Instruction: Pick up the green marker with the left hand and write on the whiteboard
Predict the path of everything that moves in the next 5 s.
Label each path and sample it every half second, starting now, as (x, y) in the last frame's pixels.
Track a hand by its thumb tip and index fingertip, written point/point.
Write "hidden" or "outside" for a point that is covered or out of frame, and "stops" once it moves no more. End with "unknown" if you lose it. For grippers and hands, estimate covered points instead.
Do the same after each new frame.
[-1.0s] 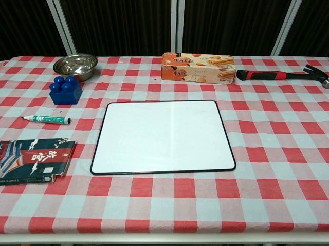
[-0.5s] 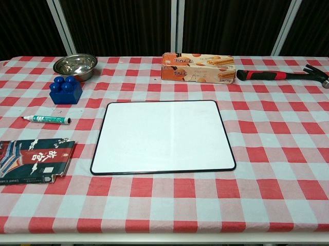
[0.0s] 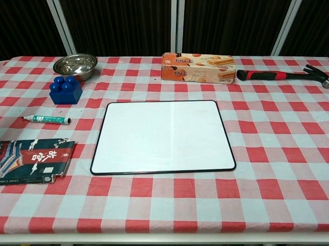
green marker: (47, 119) (47, 119) (47, 119) (47, 119) (50, 117) (75, 110) (132, 108) (138, 113) (145, 117) (145, 114) (134, 121)
left robot hand: outside (36, 112)/(48, 93) (42, 125)/(50, 113) (48, 125)/(55, 115) (55, 121)/(59, 113) (81, 113)/(83, 105) (135, 109)/(136, 101) (141, 114)/(142, 106) (150, 118)/(151, 109) (149, 115)/(151, 106) (138, 121)/(140, 113)

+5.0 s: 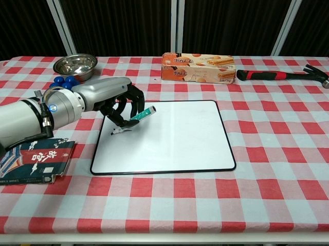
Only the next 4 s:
green marker: (134, 121) (169, 126) (156, 121) (144, 128) (174, 128) (137, 105) (93, 95) (74, 105) (63, 111)
left robot hand: (138, 121)/(140, 113) (174, 127)/(175, 119) (161, 123)/(163, 114) (149, 130)/(151, 121) (180, 130)/(182, 122) (144, 107)/(146, 100) outside outside outside

